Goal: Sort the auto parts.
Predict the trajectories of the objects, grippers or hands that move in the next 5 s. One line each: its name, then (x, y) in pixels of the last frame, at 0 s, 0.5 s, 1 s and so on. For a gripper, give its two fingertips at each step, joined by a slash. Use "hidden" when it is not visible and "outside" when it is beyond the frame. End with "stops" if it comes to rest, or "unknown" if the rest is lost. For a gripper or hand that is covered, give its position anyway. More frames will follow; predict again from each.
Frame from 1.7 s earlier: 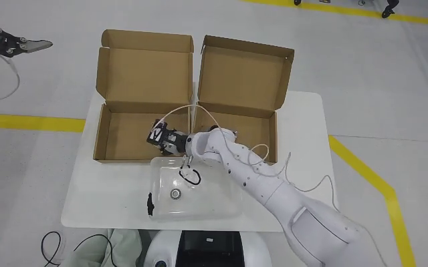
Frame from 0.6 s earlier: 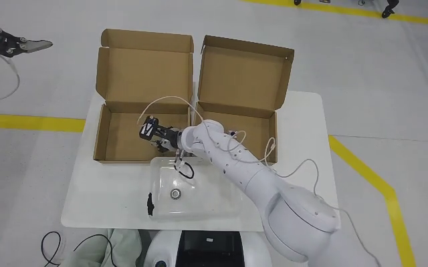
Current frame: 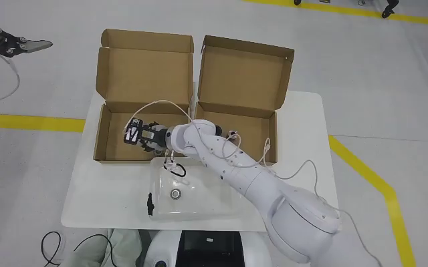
silver roller bearing: (175, 194) (175, 194) (175, 194) (175, 194) (175, 194) (175, 193) (176, 190) (177, 184) (176, 176) (174, 166) (156, 158)
robot's right gripper: (133, 145)/(138, 128) (129, 162)/(133, 141) (155, 196)/(159, 175) (172, 205)/(175, 186) (174, 207)/(176, 184) (172, 206)/(174, 185) (173, 198)/(175, 183) (175, 188)/(175, 185) (170, 181)/(171, 177) (172, 172)/(174, 168) (156, 161)/(158, 156)

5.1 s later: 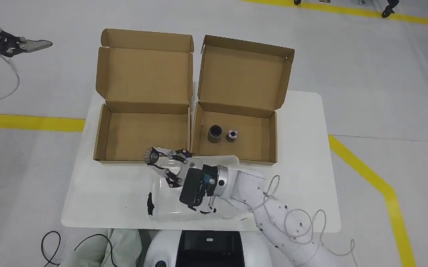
silver roller bearing: (151, 156) (146, 134) (148, 118) (149, 102) (150, 85) (156, 100) (160, 121) hidden hidden hidden hidden
robot's right gripper: (148, 164)/(150, 159) (143, 143)/(145, 138) (141, 117)/(144, 111) (140, 98)/(143, 91) (147, 97)/(150, 90) (152, 108)/(154, 103) (156, 127)/(157, 124) (160, 131)/(161, 128) (162, 134)/(163, 131) (162, 136)/(167, 126) (150, 132)/(154, 122)

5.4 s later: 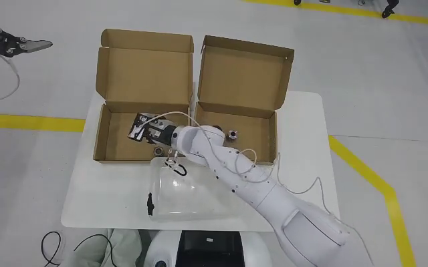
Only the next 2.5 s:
robot's right gripper: (137, 131)/(142, 119) (157, 144)/(163, 131) (203, 151)/(213, 138) (245, 162)/(259, 152) (258, 171)/(279, 159) (248, 185)/(298, 158)

